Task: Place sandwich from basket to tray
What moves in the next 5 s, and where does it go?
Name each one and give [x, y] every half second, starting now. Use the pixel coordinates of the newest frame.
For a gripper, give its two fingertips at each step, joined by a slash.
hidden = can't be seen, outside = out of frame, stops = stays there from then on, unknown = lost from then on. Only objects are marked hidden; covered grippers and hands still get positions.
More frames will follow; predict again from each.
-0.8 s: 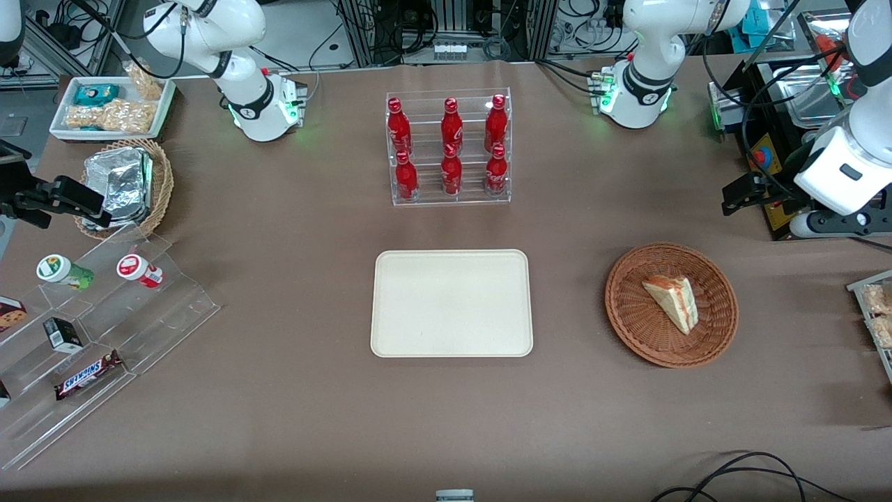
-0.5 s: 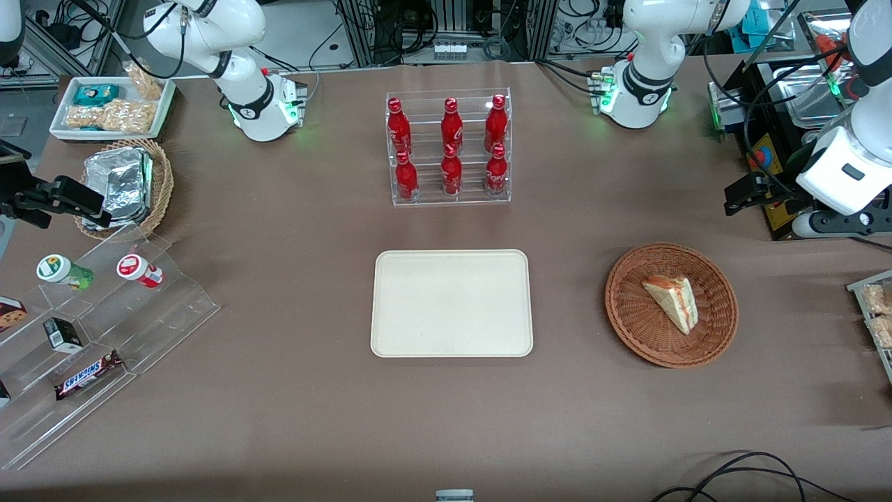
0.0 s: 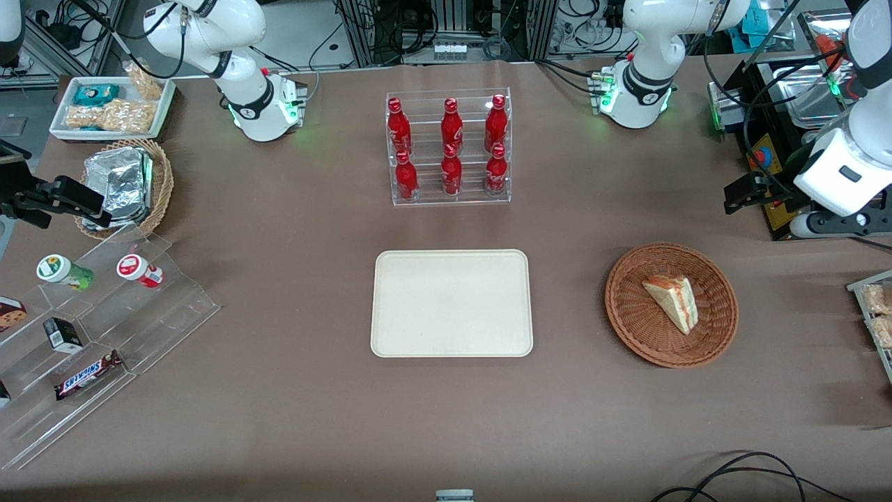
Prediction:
triangular sandwich: [673, 301] [673, 301] [673, 301] [673, 301] [673, 299] [667, 295] [614, 300] [526, 308] [468, 304] [447, 300] [446, 299]
gripper: [729, 209]/[784, 207] [706, 228]/[756, 226] [682, 279]/[724, 268] [675, 306]/[703, 281] [670, 300]/[686, 279] [679, 284]/[683, 278] [618, 282]/[623, 278] [521, 293]/[527, 291] [459, 289]/[466, 288] [445, 283]/[452, 283] [430, 283]/[464, 278]

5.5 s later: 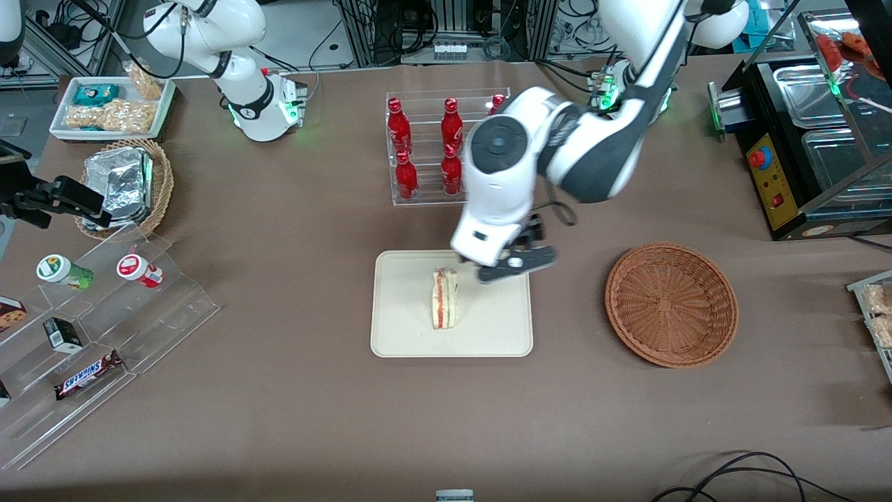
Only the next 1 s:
gripper: [483, 263]/[527, 249] [575, 275]/[616, 251] [669, 240]/[716, 221]

